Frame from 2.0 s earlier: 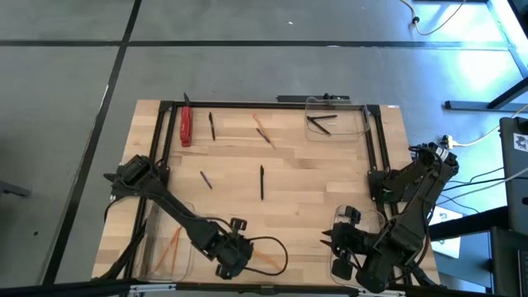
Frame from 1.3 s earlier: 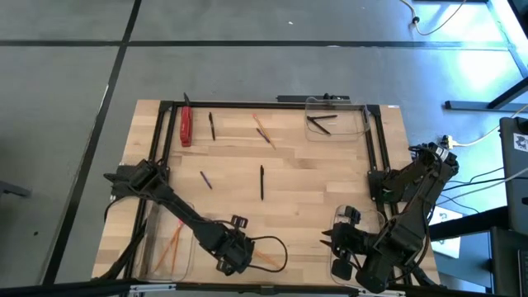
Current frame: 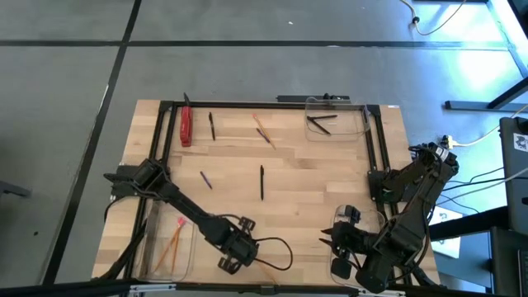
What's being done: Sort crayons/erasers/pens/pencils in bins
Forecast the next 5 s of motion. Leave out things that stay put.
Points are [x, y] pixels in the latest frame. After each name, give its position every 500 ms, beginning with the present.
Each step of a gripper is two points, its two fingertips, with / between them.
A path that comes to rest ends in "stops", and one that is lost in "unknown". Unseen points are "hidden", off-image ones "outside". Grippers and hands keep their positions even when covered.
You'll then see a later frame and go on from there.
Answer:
orange pencil: [259, 262] [256, 257] [252, 251] [235, 245] [198, 246] [168, 246] [169, 242] [169, 238] [172, 236] stops
robot's left gripper: [244, 247]/[242, 251] [243, 248]/[243, 248] [242, 249]/[242, 249] [234, 239]/[234, 240] [199, 244]/[199, 244] [166, 250]/[167, 251] [149, 257]/[149, 257] [157, 249]/[158, 249] [156, 248]/[157, 249] [162, 252]/[163, 252] [163, 247]/[165, 248]
robot's right gripper: [320, 238]/[322, 232] [320, 238]/[322, 232] [320, 238]/[322, 232] [320, 238]/[322, 232] [319, 237]/[321, 230] [305, 236]/[306, 229] [294, 234]/[294, 227] stops

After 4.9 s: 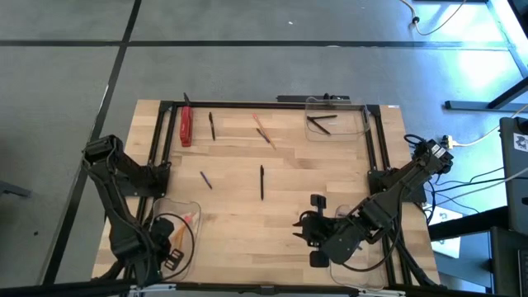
robot's left gripper: [163, 248]/[164, 248] [161, 246]/[167, 249] [168, 246]/[173, 249] [178, 239]/[182, 243] [192, 224]/[196, 229] [207, 199]/[210, 205] [212, 182]/[214, 188] [206, 174]/[207, 180] stops
robot's right gripper: [294, 234]/[294, 226] [294, 234]/[294, 226] [285, 224]/[286, 217] [269, 199]/[271, 194] [256, 188]/[260, 184] [258, 180]/[262, 176] [258, 180]/[262, 177] [261, 175]/[264, 174] [260, 175]/[265, 173] [257, 174]/[263, 171] [261, 176]/[267, 175]

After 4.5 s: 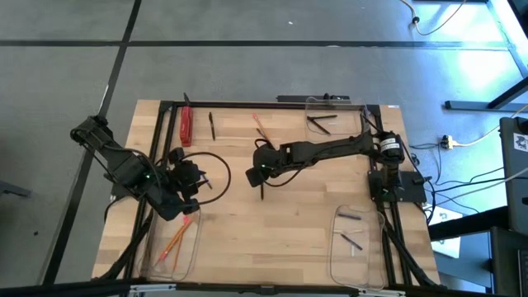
black pen: [262, 182] [262, 182] [262, 182] [262, 182] [263, 182] [263, 182] [262, 182] [262, 183] [266, 180] [278, 170] [290, 159]
robot's right gripper: [257, 174]/[263, 171] [261, 176]/[267, 175] [260, 174]/[266, 172] [260, 174]/[266, 173] [259, 176]/[265, 175] [258, 175]/[264, 173] [255, 174]/[261, 173] [259, 174]/[261, 173] [258, 174]/[260, 173] [256, 168]/[258, 168] [275, 153]/[277, 152]

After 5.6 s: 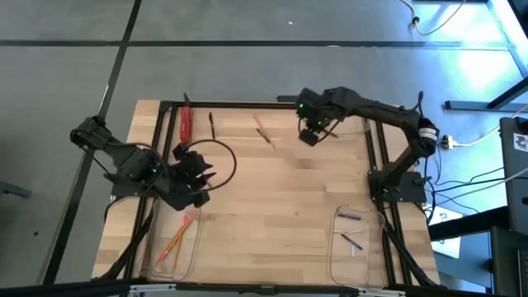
black pen: [323, 130] [336, 116] [333, 123] [330, 126] [327, 126] [323, 124] [323, 124] hidden hidden hidden [323, 124]
robot's right gripper: [311, 126]/[312, 124] [325, 115]/[326, 113] [321, 120]/[322, 118] [320, 125]/[321, 123] [318, 123]/[319, 120] [317, 121]/[320, 116] [282, 130]/[283, 124] [261, 142]/[262, 136] stops

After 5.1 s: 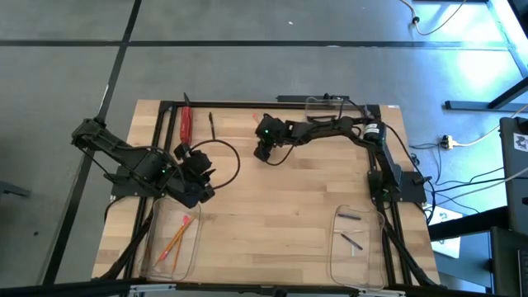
orange pencil: [264, 131] [264, 131] [264, 131] [264, 131] [264, 133] [261, 140] [257, 148] stops
robot's right gripper: [258, 142]/[261, 137] [259, 140]/[262, 135] [259, 134]/[262, 128] [260, 135]/[264, 131] [263, 141]/[266, 136] [260, 150]/[262, 145] [258, 163]/[260, 157] [259, 159]/[261, 153] [257, 159]/[260, 153] stops

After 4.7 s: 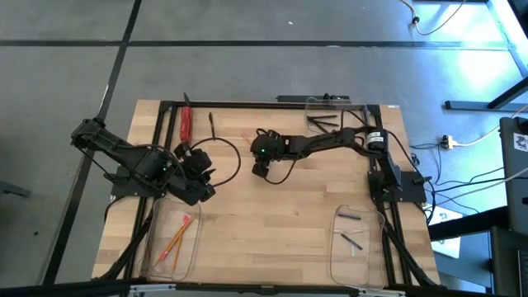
robot's right gripper: [254, 156]/[257, 150] [255, 158]/[257, 152] [254, 160]/[256, 154] [255, 161]/[258, 155] [257, 161]/[258, 158] stops

